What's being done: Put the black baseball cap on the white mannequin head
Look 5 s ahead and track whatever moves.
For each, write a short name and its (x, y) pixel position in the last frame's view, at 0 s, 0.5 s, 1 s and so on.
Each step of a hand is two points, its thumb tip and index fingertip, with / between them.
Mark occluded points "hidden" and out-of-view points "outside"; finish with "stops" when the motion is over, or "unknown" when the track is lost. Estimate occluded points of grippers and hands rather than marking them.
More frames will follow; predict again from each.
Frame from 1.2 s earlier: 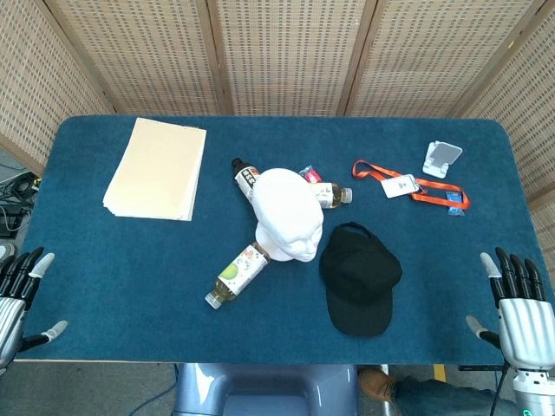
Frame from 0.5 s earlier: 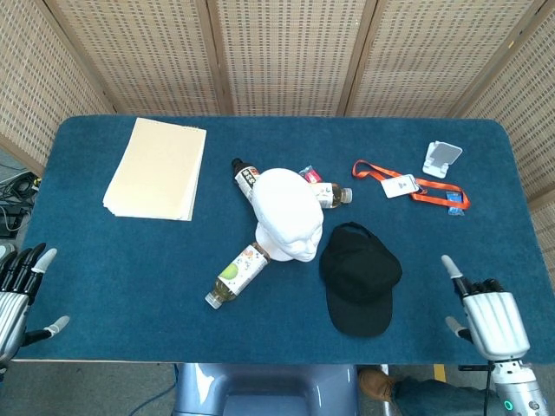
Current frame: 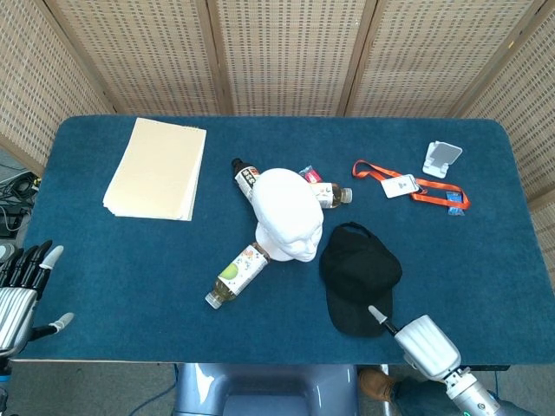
black baseball cap: (360, 278) (360, 278) (360, 278) (356, 274) (360, 256) (363, 240) (363, 230) (373, 209) (403, 168) (407, 133) (326, 158)
right robot hand: (389, 336)/(370, 308) (360, 330)/(343, 313) (347, 317)/(331, 305) (343, 310)/(329, 298) (356, 289)/(345, 277) (370, 267)/(363, 258) (376, 257)/(370, 250) (390, 237)/(386, 229) (419, 199)/(420, 189) (426, 174)/(425, 162) (353, 203)/(347, 190)

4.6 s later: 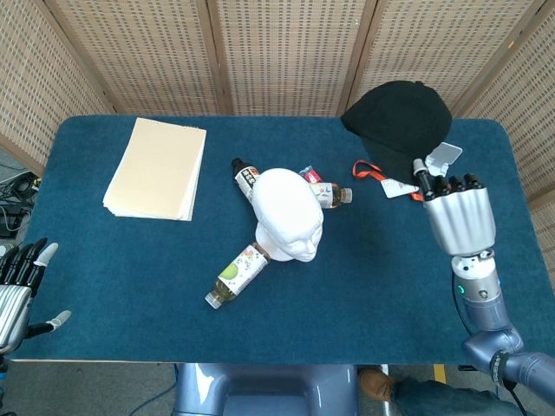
black baseball cap: (398, 130) (308, 166) (284, 173) (289, 185) (298, 205) (299, 211) (300, 217) stops
dark bottle with black cap: (252, 187) (252, 187) hidden (252, 187) (252, 187) (252, 187) (252, 187) (252, 187) (251, 187) (248, 189) (238, 194)
right robot hand: (420, 173)/(418, 160) (336, 211)/(330, 198) (303, 213)/(294, 201) (303, 223)/(295, 211) (317, 243)/(310, 232) (318, 251)/(311, 241) (321, 257)/(313, 248) (325, 257)/(318, 248) (330, 253)/(319, 242) (336, 263)/(311, 249) (420, 278)/(401, 236)

